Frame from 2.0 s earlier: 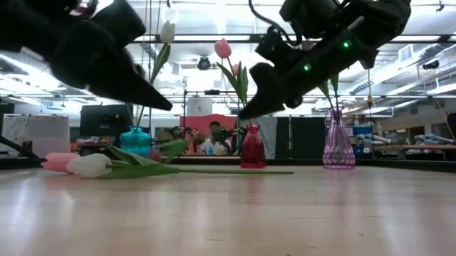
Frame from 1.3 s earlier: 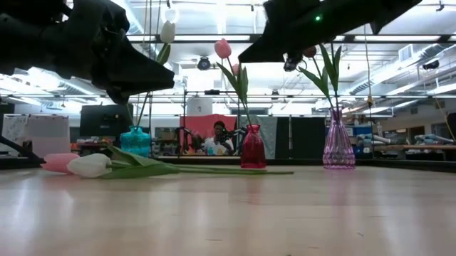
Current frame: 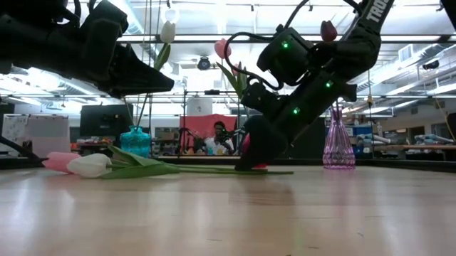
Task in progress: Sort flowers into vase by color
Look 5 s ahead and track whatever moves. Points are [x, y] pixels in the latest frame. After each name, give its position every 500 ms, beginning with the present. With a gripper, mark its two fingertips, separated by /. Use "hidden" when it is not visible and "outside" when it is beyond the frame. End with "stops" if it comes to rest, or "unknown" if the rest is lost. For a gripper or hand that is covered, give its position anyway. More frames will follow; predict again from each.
dark red tulip: [195, 167] [195, 167] [195, 103] [192, 34] [195, 6] [197, 11] [198, 10] [199, 11] [203, 19] [211, 32] [223, 50]
robot's left gripper: [171, 87]/[173, 84] [170, 87]/[172, 83] [169, 94]/[170, 87] [170, 87]/[173, 80] [179, 32]/[182, 22] [179, 9]/outside outside [182, 1]/outside [185, 8]/[185, 7] [226, 19]/[227, 18] [229, 37]/[229, 37]
robot's right gripper: [237, 170]/[239, 169] [248, 179]/[250, 177] [243, 152]/[244, 152] [253, 59]/[253, 59] [251, 36]/[251, 36] [253, 40]/[254, 40] [252, 39]/[252, 39] [252, 39]/[252, 39] [251, 47]/[252, 49] [227, 61]/[233, 64] [217, 54]/[221, 55]

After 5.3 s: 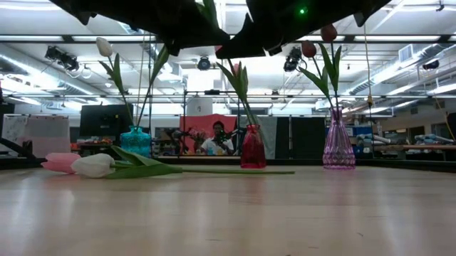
dark red tulip: [229, 61] [233, 55] [237, 49] [264, 38] [290, 27] [304, 26] [333, 14] [354, 27] [369, 32] [368, 25] [357, 29]
robot's left gripper: [229, 39]/[229, 38] [226, 41]/[229, 37] [198, 40]/[201, 35] [159, 20]/[160, 15] [153, 40]/[153, 36] [152, 43]/[152, 39] [152, 43]/[152, 39] [152, 44]/[152, 40] [152, 42]/[154, 40] [154, 39]/[157, 38] [155, 37]/[158, 36]
robot's right gripper: [218, 56]/[219, 56] [219, 57]/[219, 57] [229, 51]/[229, 51] [268, 35]/[268, 35] [282, 27]/[282, 28] [295, 22]/[296, 22] [324, 10]/[324, 11] [346, 40]/[347, 41] [365, 40]/[365, 41] [363, 24]/[363, 25] [346, 34]/[347, 35]

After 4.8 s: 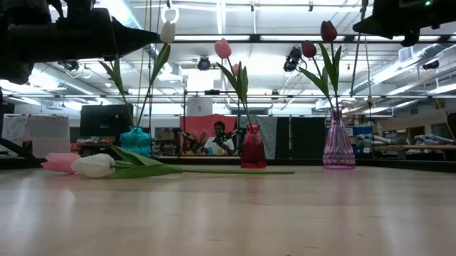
dark red tulip: [361, 25] [350, 35] [339, 45] [331, 63] [333, 82] [336, 96] stops
robot's left gripper: [155, 38]/[158, 36] [155, 37]/[158, 35] [156, 40]/[158, 38] [157, 43]/[159, 42] [157, 43]/[159, 42] [157, 43]/[159, 42] [154, 46]/[156, 44] [153, 49]/[155, 46] [154, 55]/[156, 52] [168, 63]/[168, 62] [163, 104]/[159, 101]
robot's right gripper: [353, 28]/[354, 28] [340, 38]/[340, 38] [330, 45]/[330, 45] [322, 61]/[323, 61] [325, 86]/[326, 86] [330, 100]/[331, 101] [332, 92]/[336, 93] [348, 87]/[351, 90] [338, 79]/[337, 84] [271, 63]/[269, 69] [224, 118]/[224, 118]

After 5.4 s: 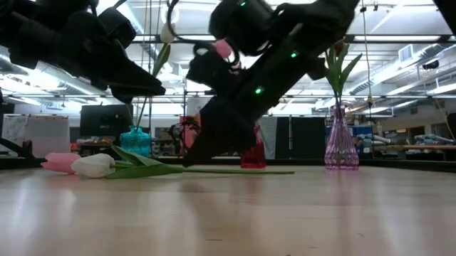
white tulip: [172, 169] [174, 169] [189, 146] [215, 88] [236, 28] [228, 25] [204, 19] [171, 13] [137, 6] [123, 22] [125, 46]
robot's left gripper: [165, 91]/[161, 85] [155, 80]/[149, 72] [154, 79]/[147, 71] [158, 68]/[152, 61] [176, 47]/[173, 36] [226, 45]/[225, 35] [231, 41]/[232, 30] [232, 24]/[232, 23] [167, 20]/[167, 20] [130, 38]/[131, 38] [128, 50]/[128, 50]
robot's right gripper: [185, 161]/[188, 157] [180, 174]/[183, 170] [184, 170]/[185, 170] [222, 89]/[222, 89] [230, 29]/[231, 29] [206, 15]/[207, 16] [207, 5]/[207, 6] [205, 7]/[207, 11] [256, 2]/[258, 9] [255, 30]/[257, 35] [253, 34]/[256, 38]

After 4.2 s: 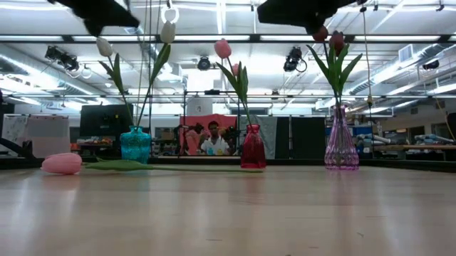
white tulip: [124, 4] [122, 35] [129, 50] [137, 67] [148, 92] [154, 95] stops
blue glass vase: [135, 146] [135, 146] [135, 146] [135, 146] [150, 146] [160, 146] stops
robot's left gripper: [142, 24]/[142, 24] [127, 43]/[128, 43] [132, 56]/[132, 56] [140, 68]/[141, 68] [150, 96]/[151, 96] [158, 97]/[159, 97] [151, 104]/[154, 101] [144, 64]/[143, 59] [117, 42]/[105, 31] stops
robot's right gripper: [259, 13]/[260, 19] [254, 35]/[256, 40] [255, 36]/[257, 41] [255, 37]/[258, 42] [255, 37]/[258, 42] [255, 38]/[258, 43] [256, 40]/[258, 45] [227, 61]/[230, 67] [182, 150]/[186, 147] [180, 162]/[183, 159] [196, 174]/[197, 172]

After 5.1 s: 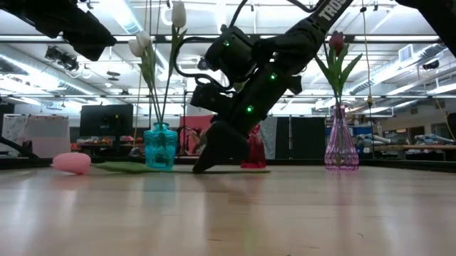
pink tulip: [152, 169] [169, 157] [170, 167] [170, 168] [190, 130] [212, 90] [227, 59] [238, 36] [248, 16] [244, 17] [242, 17]
robot's left gripper: [114, 41]/[101, 30] [115, 38]/[103, 27] [120, 42]/[108, 30] [122, 45]/[111, 34] [123, 46]/[112, 36] [122, 47]/[112, 37] [135, 52]/[128, 40] [194, 42]/[194, 33] [246, 45]/[248, 35] [252, 35]/[252, 24] [251, 40]/[252, 30]
robot's right gripper: [199, 174]/[199, 174] [207, 133]/[207, 133] [206, 105]/[207, 105] [179, 161]/[183, 158] [166, 173]/[169, 170] [195, 118]/[195, 118] [246, 36]/[246, 36] [248, 13]/[248, 14] [244, 8]/[244, 8] [243, 11]/[244, 12] [242, 25]/[242, 26]

